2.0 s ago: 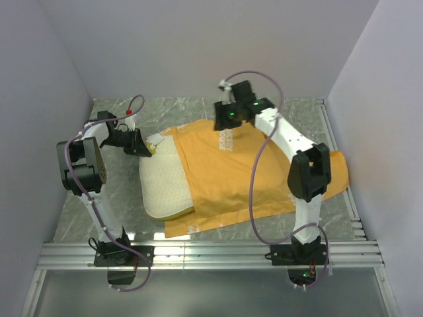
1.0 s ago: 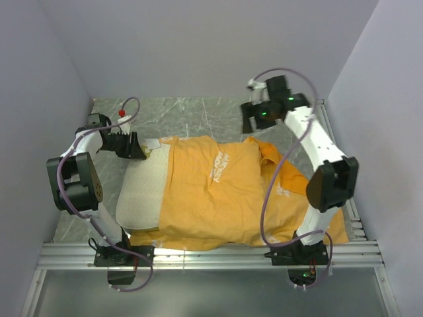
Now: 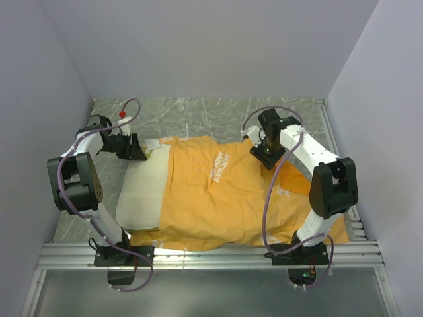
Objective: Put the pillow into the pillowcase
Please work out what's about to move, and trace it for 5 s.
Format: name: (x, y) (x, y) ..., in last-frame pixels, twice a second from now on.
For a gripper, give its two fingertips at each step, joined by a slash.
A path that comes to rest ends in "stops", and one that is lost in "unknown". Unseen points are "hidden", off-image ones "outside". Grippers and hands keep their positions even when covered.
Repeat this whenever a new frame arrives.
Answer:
white and yellow pillow: (190, 187) (191, 187) (195, 190) (198, 191) (201, 192) (210, 190) (216, 182) (217, 181) (216, 181) (208, 178) (208, 180)
orange Mickey Mouse pillowcase: (237, 195) (245, 192) (247, 194) (251, 195) (250, 196) (245, 196) (247, 186) (247, 185) (246, 186) (238, 186) (242, 187)
robot's left gripper: (141, 157)/(147, 158) (145, 160)/(146, 160) (148, 163)/(150, 164) (151, 164)/(153, 164) (156, 164)/(158, 164) (168, 161)/(169, 161) (158, 163)/(159, 163) (158, 163)/(158, 162) (159, 162)/(159, 161) (156, 150)/(157, 149) (139, 147)/(152, 155)
robot's right gripper: (269, 169)/(274, 162) (302, 113)/(321, 107) (226, 133)/(236, 128) (217, 147)/(225, 145) (207, 147)/(207, 147) (175, 144)/(175, 144) (193, 131)/(205, 128) (215, 166)/(226, 162) (196, 168)/(196, 168) (186, 155)/(186, 155) (224, 167)/(235, 162)

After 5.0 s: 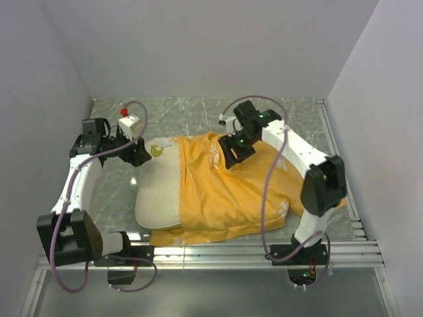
white and yellow pillow: (208, 180) (212, 176) (219, 158) (220, 160) (220, 162) (219, 152) (218, 144) (219, 142) (219, 142) (219, 142) (223, 146)
orange Mickey Mouse pillowcase: (242, 188) (241, 181) (238, 156) (243, 156) (243, 157) (242, 150) (241, 143) (244, 142) (245, 141) (246, 141) (248, 149)
robot's left gripper: (139, 148)/(152, 157) (166, 187)/(170, 200) (175, 171)/(183, 186) (188, 183)/(194, 200) (193, 189)/(197, 208) (206, 204)/(206, 204) (197, 166)/(197, 166) (201, 173)/(201, 173) (203, 176)/(203, 176) (203, 175)/(203, 175) (204, 165)/(204, 165)
robot's right gripper: (227, 168)/(237, 163) (240, 186)/(251, 181) (244, 145)/(257, 143) (270, 180)/(280, 188) (268, 182)/(268, 182) (262, 181)/(262, 181) (230, 173)/(230, 173) (251, 175)/(263, 175) (228, 177)/(242, 172) (221, 187)/(230, 182) (201, 173)/(201, 173)

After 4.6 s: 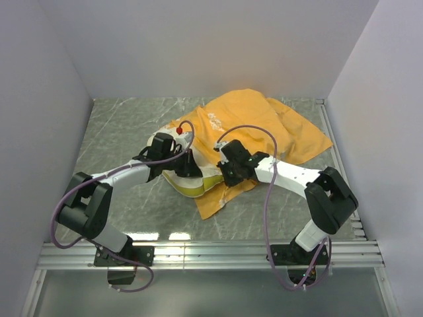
white and yellow pillow: (219, 142) (225, 148) (230, 154) (228, 156) (227, 157) (227, 157) (236, 159) (243, 160) (238, 160) (235, 162) (240, 158)
orange Mickey Mouse pillowcase: (246, 141) (249, 151) (252, 162) (253, 165) (254, 166) (254, 166) (257, 167) (258, 166) (258, 165) (260, 166) (260, 158)
robot's left gripper: (203, 174)/(203, 174) (202, 155)/(202, 155) (192, 173)/(198, 175) (155, 145)/(166, 150) (151, 144)/(163, 142) (153, 144)/(165, 140) (168, 146)/(170, 145) (189, 149)/(189, 149) (176, 154)/(176, 150) (144, 145)/(150, 148) (179, 158)/(182, 167)
robot's right gripper: (226, 184)/(226, 184) (189, 168)/(189, 168) (199, 208)/(202, 203) (204, 138)/(214, 133) (189, 118)/(201, 115) (183, 133)/(193, 130) (187, 131)/(187, 131) (168, 128)/(168, 128) (159, 147)/(163, 146) (208, 180)/(223, 168) (243, 177)/(257, 168)

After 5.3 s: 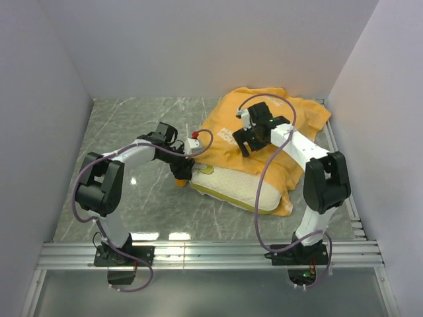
white and yellow pillow: (250, 151) (249, 151) (249, 151) (248, 149) (242, 142) (214, 118) (213, 149) (213, 154) (216, 150) (221, 136) (218, 125)
orange Mickey Mouse pillowcase: (259, 140) (258, 140) (258, 140) (257, 139) (254, 132) (224, 130) (222, 161) (222, 166) (224, 164) (226, 149) (219, 140)
robot's left gripper: (189, 168)/(192, 178) (175, 165)/(179, 176) (177, 168)/(180, 179) (184, 168)/(186, 185) (182, 171)/(182, 171) (152, 99)/(152, 99) (148, 115)/(148, 115) (143, 124)/(144, 127) (150, 150)/(150, 150) (110, 55)/(110, 55) (88, 36)/(88, 36)
robot's right gripper: (245, 155)/(261, 146) (289, 186)/(305, 174) (285, 210)/(295, 202) (287, 205)/(287, 205) (288, 179)/(288, 179) (309, 112)/(309, 112) (301, 115)/(301, 115) (301, 115)/(301, 115) (297, 126)/(297, 126) (351, 51)/(351, 51) (330, 47)/(330, 47)

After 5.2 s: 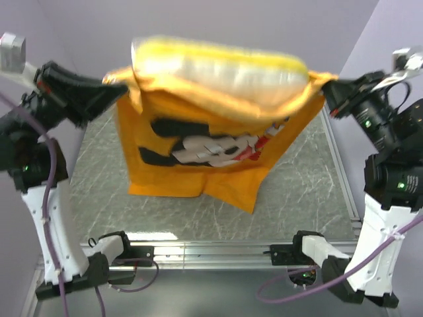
orange Mickey Mouse pillowcase: (215, 137) (214, 116) (218, 106) (214, 111) (214, 135) (219, 140) (228, 77) (219, 148) (214, 169) stops
robot's left gripper: (124, 80)/(124, 80) (99, 25)/(99, 25) (70, 14)/(70, 14) (68, 15)/(68, 15) (34, 11)/(34, 11) (95, 16)/(95, 16) (103, 22)/(103, 22) (138, 186)/(138, 186) (123, 215)/(124, 225) (129, 194)/(133, 209) (138, 202)/(140, 219)
robot's right gripper: (320, 75)/(320, 75) (338, 46)/(338, 46) (354, 36)/(354, 36) (350, 36)/(350, 36) (374, 71)/(374, 71) (335, 39)/(335, 39) (332, 37)/(332, 37) (280, 196)/(280, 196) (289, 223)/(294, 208) (276, 216)/(283, 199) (265, 241)/(267, 219)

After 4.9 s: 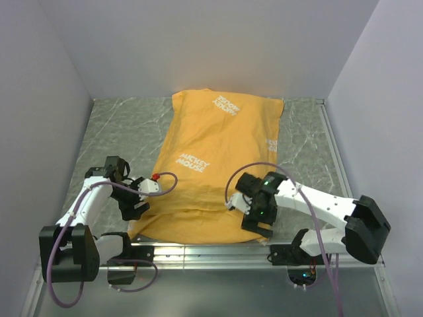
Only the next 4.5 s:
orange Mickey Mouse pillowcase: (214, 169) (214, 169) (213, 169) (215, 145) (216, 127) (221, 130) (209, 192) (212, 197) (213, 193) (215, 183)
robot's left gripper: (137, 202)/(140, 218) (147, 204)/(145, 222) (150, 206)/(150, 206) (149, 152)/(149, 152) (145, 113)/(145, 113) (97, 56)/(97, 56) (135, 80)/(135, 80) (146, 102)/(163, 102) (160, 143)/(175, 152) (181, 186)/(181, 186)
robot's right gripper: (267, 236)/(271, 216) (264, 246)/(263, 225) (263, 229)/(263, 229) (266, 196)/(266, 196) (286, 124)/(286, 124) (376, 76)/(376, 76) (299, 113)/(299, 113) (296, 124)/(312, 117) (249, 172)/(255, 158) (263, 206)/(264, 196)

